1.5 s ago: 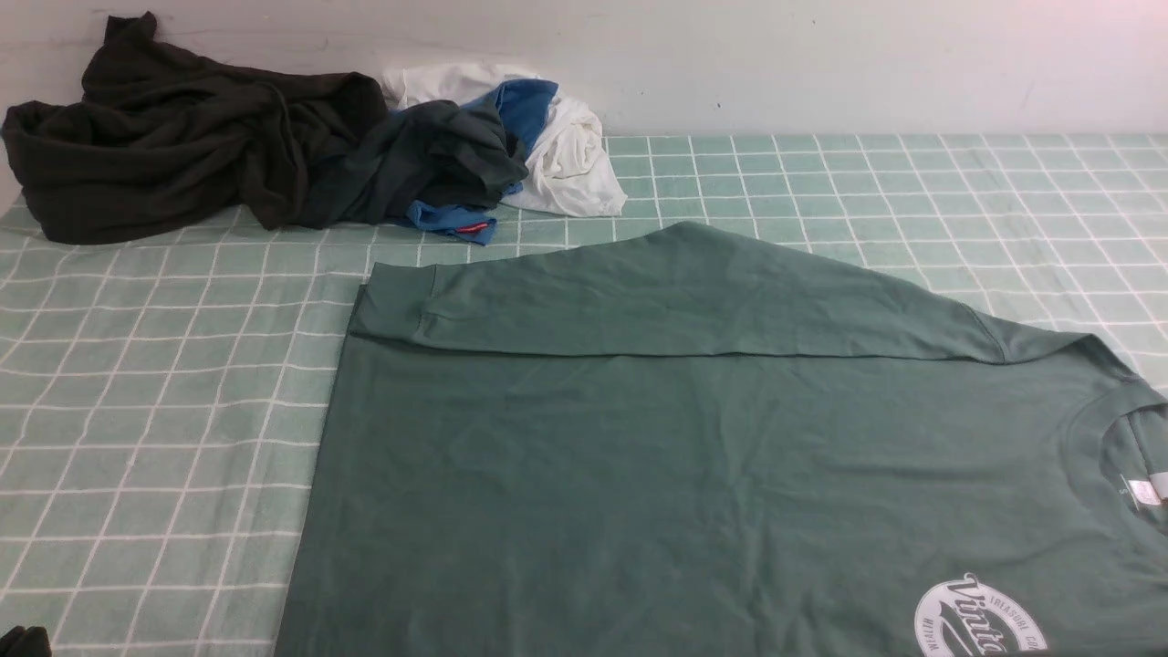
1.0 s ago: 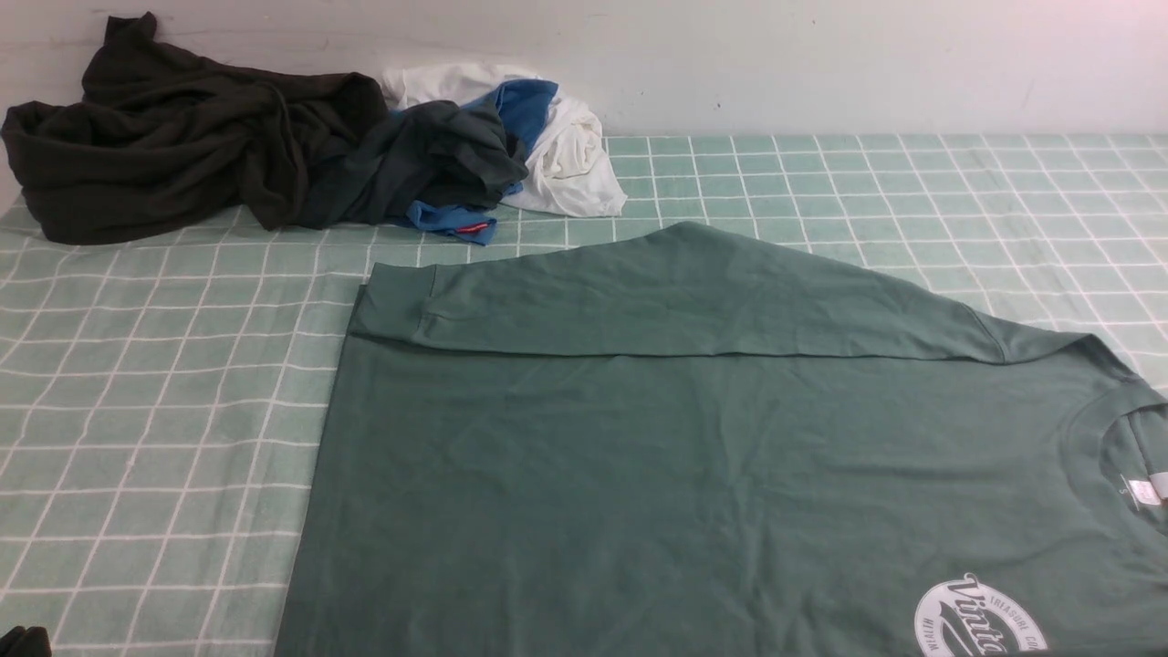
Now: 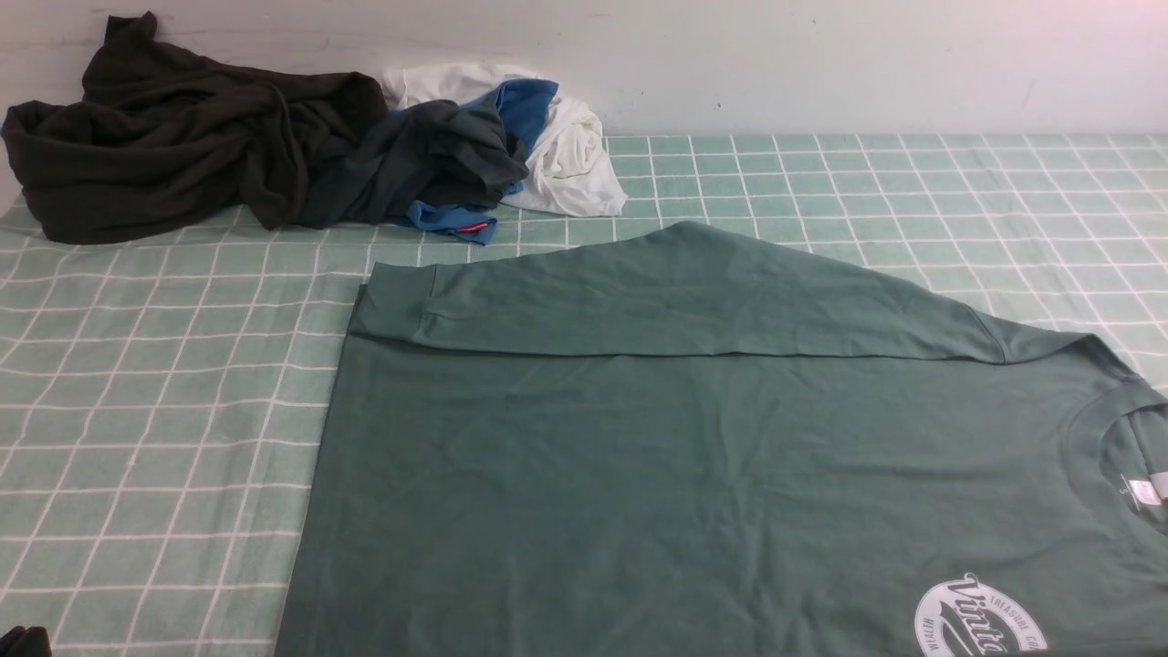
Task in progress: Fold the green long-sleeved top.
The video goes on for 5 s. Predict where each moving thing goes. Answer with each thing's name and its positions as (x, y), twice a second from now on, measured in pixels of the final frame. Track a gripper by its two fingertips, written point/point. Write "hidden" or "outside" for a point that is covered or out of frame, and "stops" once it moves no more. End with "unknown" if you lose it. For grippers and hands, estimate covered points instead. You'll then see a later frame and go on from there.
robot's left gripper: (44, 652)/(44, 652) (58, 652)/(58, 652) (154, 638)/(154, 638) (119, 566)/(119, 566) (226, 635)/outside outside outside (421, 412)/(424, 415) (399, 433)/(413, 447) (330, 324)/(382, 344) (373, 291)/(420, 303)
robot's right gripper: outside outside outside outside (1133, 630)/(1133, 630) outside (1132, 638)/(1132, 638) (1132, 638)/(1132, 638) (1131, 638)/(1131, 638) (1126, 548)/(1126, 548) (1044, 487)/(1044, 487)

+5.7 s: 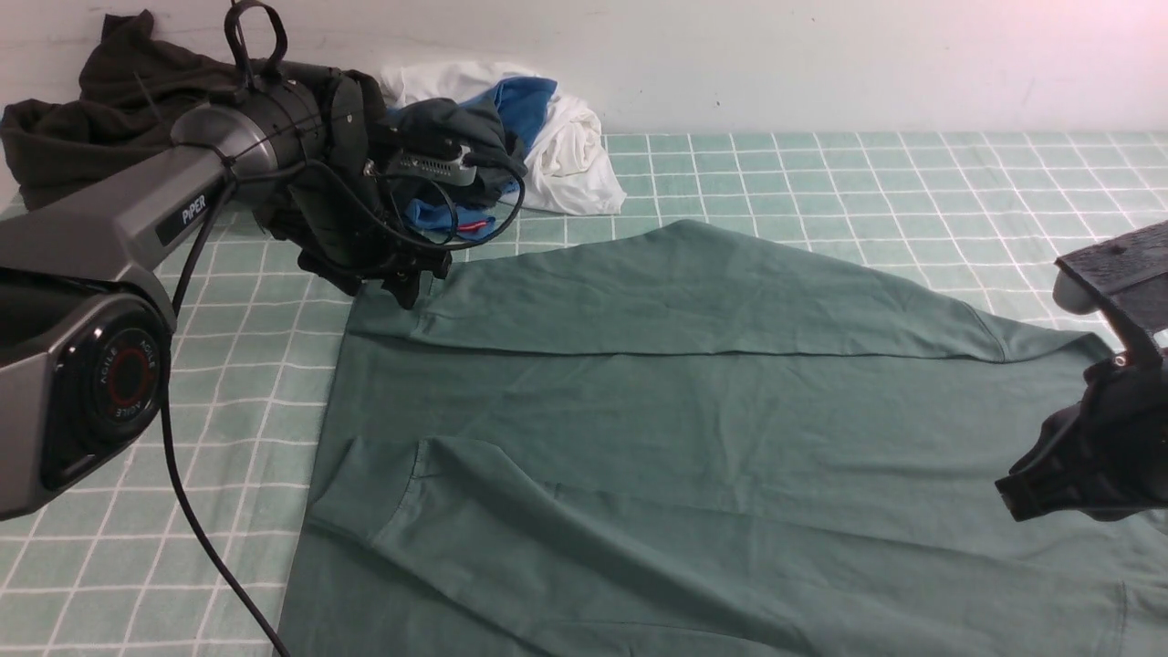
robot's left gripper: (365, 287)/(411, 300) (385, 306)/(406, 311) (405, 296)/(409, 296) (376, 262)/(381, 262) (314, 594)/(324, 595) outside outside outside outside outside outside
robot's right gripper: (1027, 484)/(1027, 484) (1027, 483)/(1027, 483) (1025, 478)/(1025, 478) (1035, 455)/(1035, 455) (999, 488)/(999, 488) (986, 625)/(986, 625) (995, 640)/(995, 640) (995, 640)/(995, 640) (995, 640)/(995, 640) outside/(1006, 652) outside

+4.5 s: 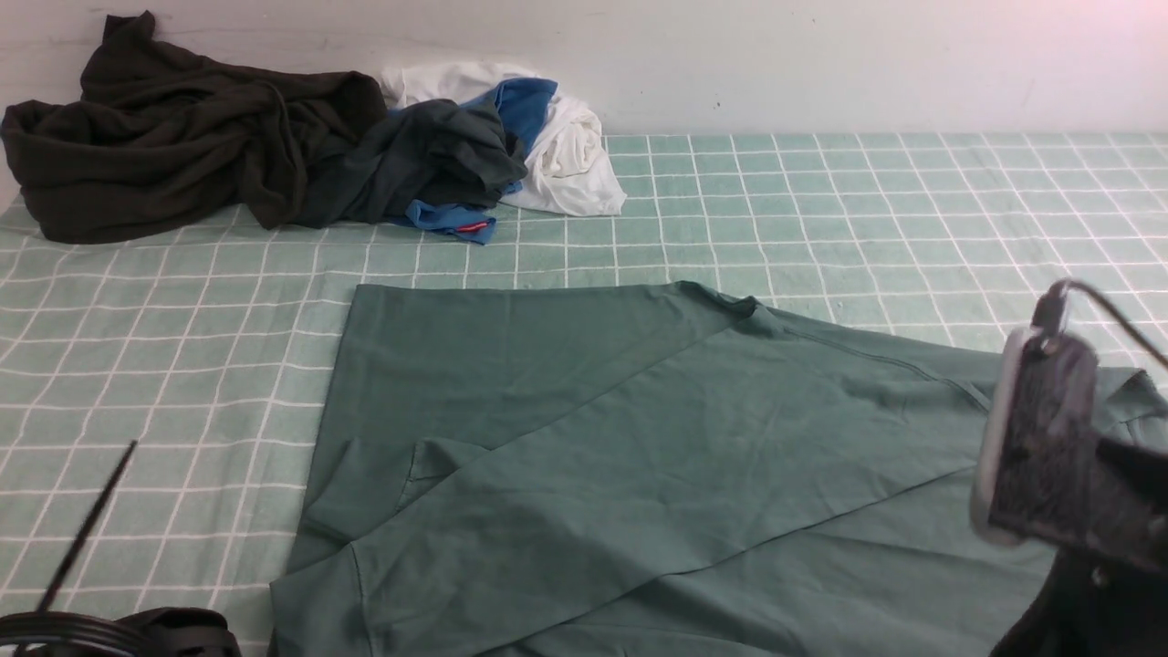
green long-sleeved top: (708, 498) (706, 501) (703, 503) (703, 504) (675, 477) (665, 451) (673, 431) (680, 412) stops
robot's left gripper: outside outside outside outside (264, 653)/(265, 655) (323, 308)/(325, 310) (356, 287)/(358, 288) (341, 275)/(375, 297) (390, 301)/(401, 307) (377, 488)/(377, 488) (365, 387)/(365, 387)
robot's right gripper: outside outside outside outside (1028, 552)/(1029, 548) (904, 313)/(905, 311) (857, 289)/(860, 285) (860, 258)/(887, 238) (717, 337)/(745, 323) (831, 270)/(865, 261) (1093, 301)/(1139, 298)

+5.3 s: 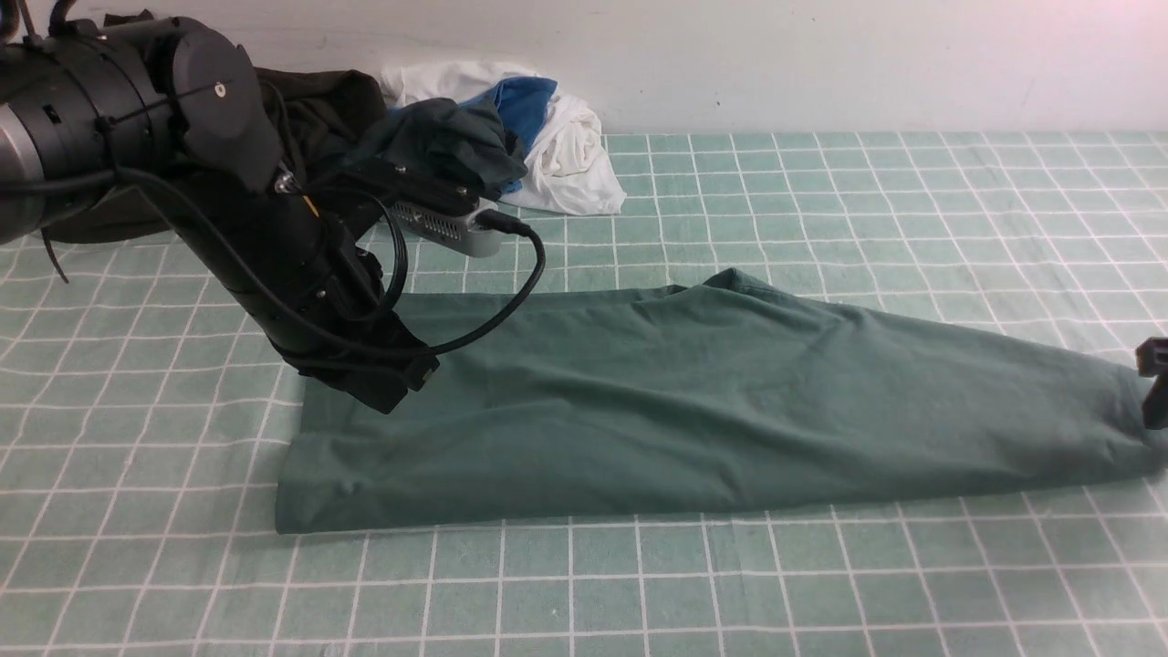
green long-sleeved top: (679, 407) (680, 406) (676, 406) (660, 409) (645, 412) stops
robot's left gripper: (391, 403)/(391, 403) (392, 402)/(392, 402) (358, 332)/(358, 332) (161, 364)/(161, 364) (50, 553)/(50, 553) outside outside stops
robot's right gripper: (1158, 417)/outside (1098, 444)/(1159, 452) outside (861, 115)/(865, 113) (475, 369)/(485, 363) (531, 386)/(585, 346) (499, 365)/(553, 328) (725, 286)/(760, 258) (1098, 353)/(1098, 352) (1084, 390)/(1084, 390) (1146, 428)/(1146, 428)

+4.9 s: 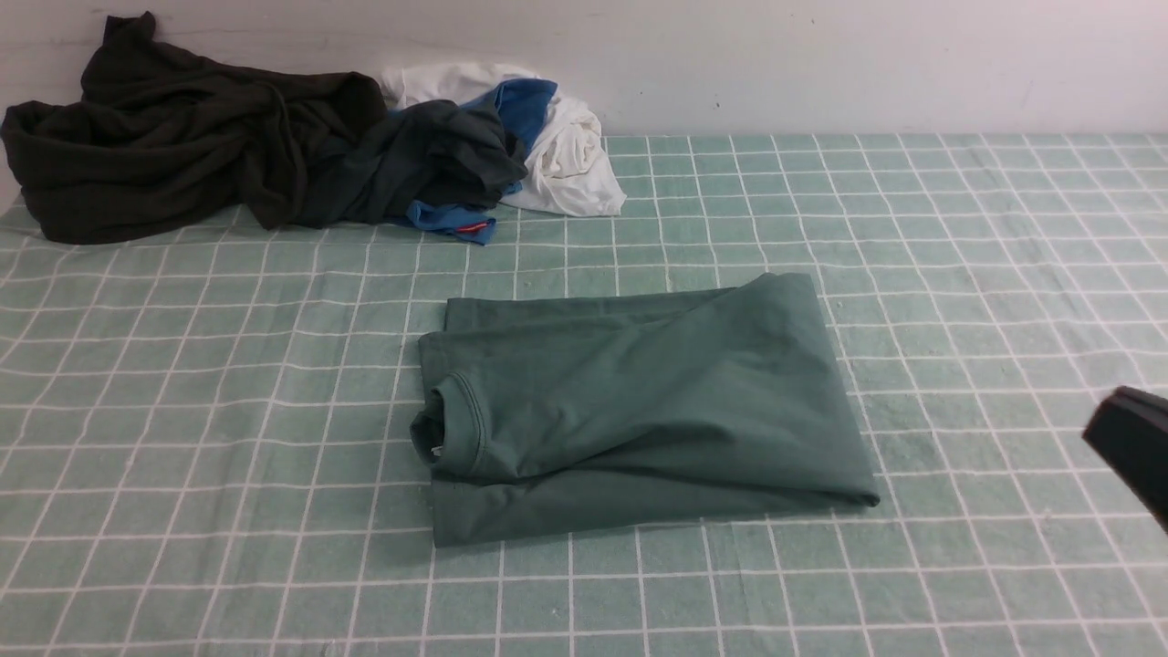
robot's left gripper: outside outside outside outside outside outside (18, 633)/(18, 633) (22, 650)/(22, 650) (8, 650)/(8, 650) stops
robot's right gripper: (1107, 406)/(1107, 406) outside outside stops

